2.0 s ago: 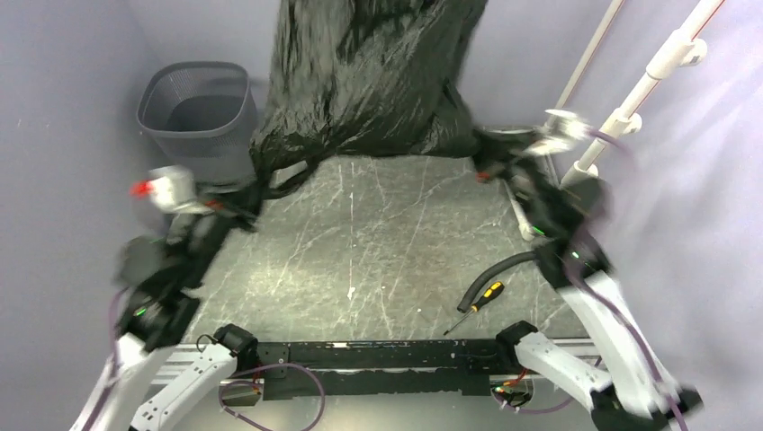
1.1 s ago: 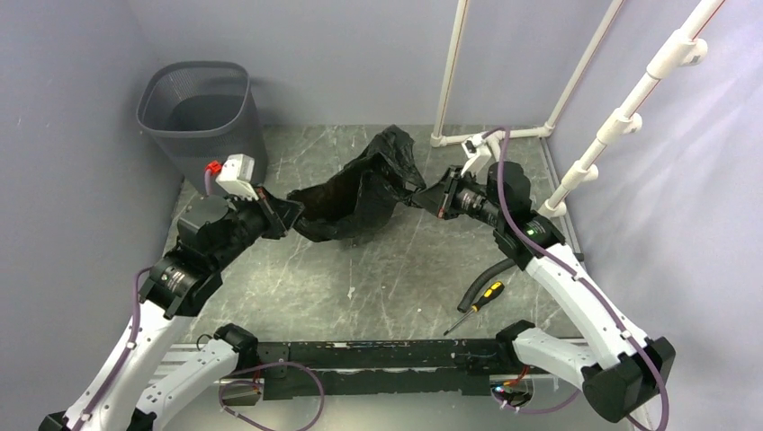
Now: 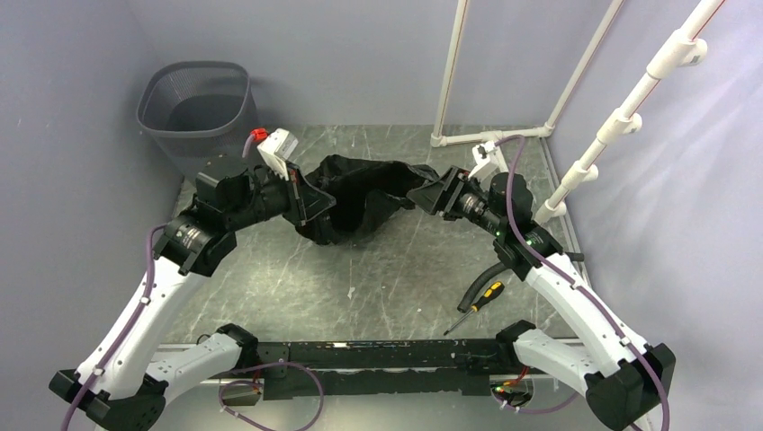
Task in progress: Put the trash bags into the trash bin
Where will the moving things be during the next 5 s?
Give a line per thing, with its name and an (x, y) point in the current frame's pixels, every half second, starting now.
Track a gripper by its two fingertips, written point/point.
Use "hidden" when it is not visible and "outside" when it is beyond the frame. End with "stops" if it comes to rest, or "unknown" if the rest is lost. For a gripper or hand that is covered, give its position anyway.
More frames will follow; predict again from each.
black trash bag: (358, 196) (358, 195) (364, 195) (369, 195) (367, 198) (364, 200) (361, 205) (359, 210) (357, 211) (356, 211) (357, 217)
robot's left gripper: (335, 199)/(335, 199) (338, 198)/(338, 198) (340, 199)/(340, 199) (340, 199)/(340, 199) (340, 199)/(340, 199) (340, 197)/(340, 197) (346, 198)/(346, 198) (349, 200)/(349, 200) (352, 206)/(353, 205) (359, 205)/(360, 204) (353, 208)/(366, 203)
robot's right gripper: (409, 192)/(422, 195) (415, 173)/(422, 173) (418, 174)/(436, 180) (433, 180)/(462, 188) (422, 188)/(437, 190) (403, 196)/(417, 195) (388, 209)/(398, 210) (351, 227)/(372, 220) (330, 231)/(357, 220) (333, 221)/(348, 216) (352, 224)/(353, 223)

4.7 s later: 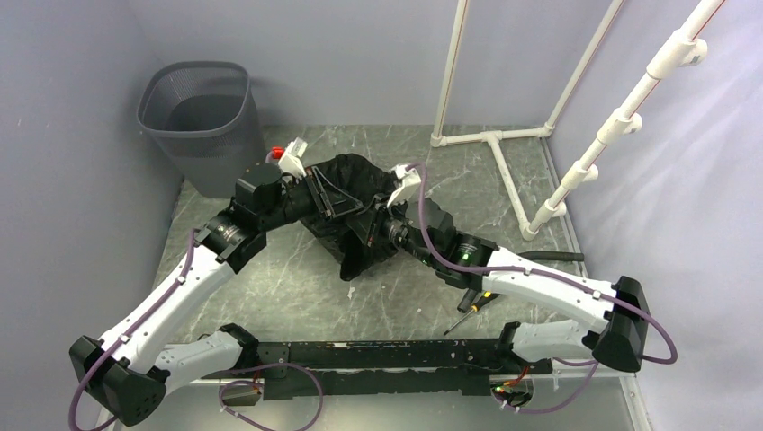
black trash bag: (355, 212) (358, 222) (359, 228) (360, 229) (362, 231) (365, 232) (365, 234) (366, 235) (376, 228) (394, 227) (413, 228)
robot's left gripper: (358, 205)/(361, 203) (355, 204)/(371, 201) (356, 210)/(369, 209) (362, 211)/(368, 211) (373, 211)/(373, 211) (383, 218)/(383, 218) (385, 217)/(385, 217) (382, 214)/(382, 214) (362, 214)/(384, 217) (303, 188)/(338, 196) (221, 132)/(260, 130)
robot's right gripper: (347, 218)/(350, 217) (361, 232)/(362, 231) (371, 239)/(372, 237) (369, 244)/(371, 241) (368, 250)/(387, 240) (365, 243)/(395, 241) (365, 252)/(392, 250) (381, 260)/(396, 261) (406, 233)/(406, 233) (446, 188)/(446, 188) (424, 212)/(424, 212)

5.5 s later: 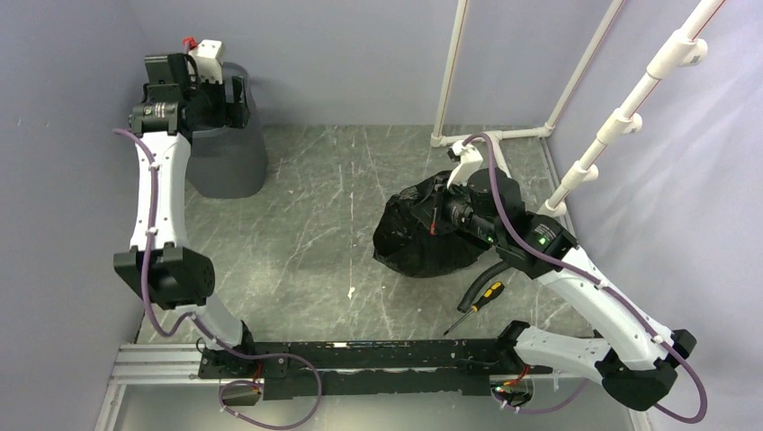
black trash bag: (432, 229) (433, 228) (434, 230) (432, 229) (432, 228) (434, 226) (442, 222) (447, 215) stops
grey mesh trash bin: (204, 127) (208, 132) (233, 150) (268, 176) (295, 197) (297, 204) (305, 207) (315, 214) (308, 212) (304, 206) (304, 205)
robot's left gripper: (217, 110)/(251, 115) (248, 126)/(253, 128) (270, 145)/(271, 146) (324, 189)/(325, 190) (334, 204)/(335, 205) (343, 209)/(358, 213) (353, 205)/(382, 219) (374, 205)/(396, 229) (367, 213)/(376, 220) (353, 220)/(357, 227) (334, 198)/(357, 228)
robot's right gripper: (414, 209)/(414, 209) (411, 215)/(411, 215) (410, 216)/(410, 216) (428, 206)/(428, 206) (439, 201)/(439, 201) (447, 196)/(447, 196) (466, 188)/(466, 188) (472, 179)/(472, 179) (452, 185)/(452, 185) stops

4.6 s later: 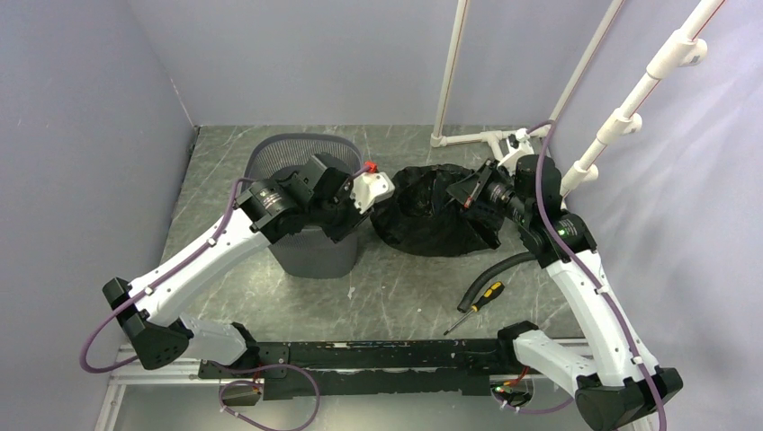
black trash bag: (436, 213) (443, 214) (456, 217) (470, 227) (478, 222) (473, 219) stops
grey mesh trash bin: (304, 205) (304, 205) (304, 205) (304, 205) (306, 204) (309, 202) (306, 199) (289, 192) stops
robot's left gripper: (352, 221)/(357, 229) (329, 192)/(355, 221) (357, 190)/(379, 220) (402, 218)/(419, 251) (406, 237)/(426, 266) (411, 239)/(434, 264) (401, 238)/(420, 266) (399, 233)/(420, 260) (412, 233)/(435, 256) (426, 235)/(427, 236) (422, 226)/(422, 227)
robot's right gripper: (450, 188)/(450, 188) (449, 188)/(449, 188) (491, 176)/(491, 176) (492, 180)/(492, 180) (496, 179)/(496, 179) (493, 180)/(493, 180) (490, 179)/(491, 179) (484, 178)/(484, 178) (479, 178)/(480, 178) (478, 178)/(479, 178) (485, 177)/(485, 178)

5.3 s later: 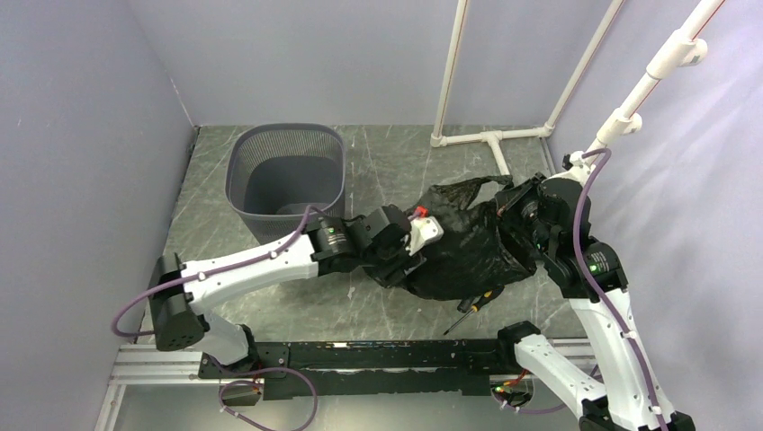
black trash bag: (469, 243) (473, 251) (477, 254) (475, 246) (475, 214) (450, 178) (407, 138) (344, 123) (318, 138) (316, 148) (312, 151)
robot's left gripper: (392, 254)/(404, 274) (386, 257)/(404, 288) (397, 260)/(412, 290) (411, 264)/(411, 264) (413, 226)/(413, 226) (405, 182)/(405, 182) (358, 132)/(358, 132) (282, 123)/(282, 123) (265, 163)/(265, 163) (238, 176)/(265, 178) (204, 185)/(247, 182)
robot's right gripper: (500, 193)/(500, 194) (515, 207)/(515, 207) (516, 211)/(516, 211) (507, 205)/(507, 205) (504, 171)/(504, 171) (503, 139)/(503, 139) (463, 101)/(463, 101) (345, 97)/(345, 97) (319, 114)/(319, 114) (311, 116)/(311, 116) (313, 112)/(313, 112)

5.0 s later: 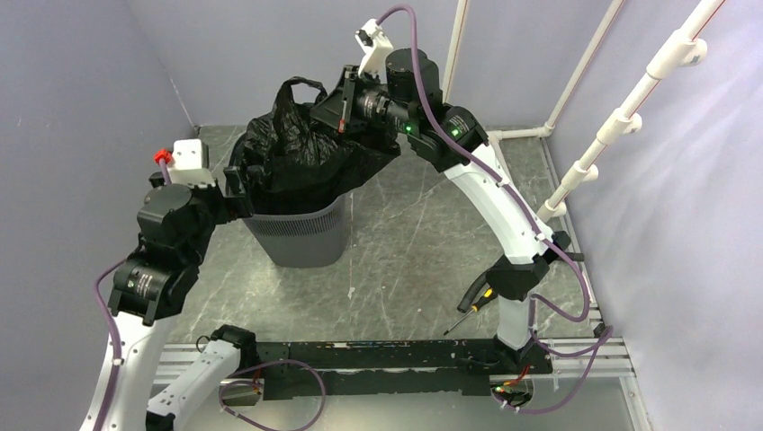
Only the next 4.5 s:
black trash bag: (311, 151) (312, 155) (324, 165) (338, 176) (341, 179) (341, 180) (352, 181) (359, 182) (365, 187) (366, 194)
grey mesh trash bin: (288, 193) (290, 193) (306, 203) (328, 215) (338, 216) (343, 212) (356, 211) (362, 211) stops
robot's left gripper: (202, 185)/(246, 182) (209, 191)/(241, 187) (237, 189)/(239, 189) (263, 189)/(264, 189) (281, 202)/(282, 202) (280, 205)/(281, 205) (294, 203)/(295, 202) (275, 211)/(300, 198) (311, 177)/(340, 195) (351, 176)/(371, 201)
robot's right gripper: (313, 112)/(313, 112) (316, 125)/(316, 125) (318, 127)/(318, 127) (323, 131)/(323, 131) (321, 114)/(321, 114) (320, 127)/(320, 127) (343, 121)/(343, 121) (339, 136)/(339, 136) (367, 138)/(368, 138) (355, 153)/(361, 153)

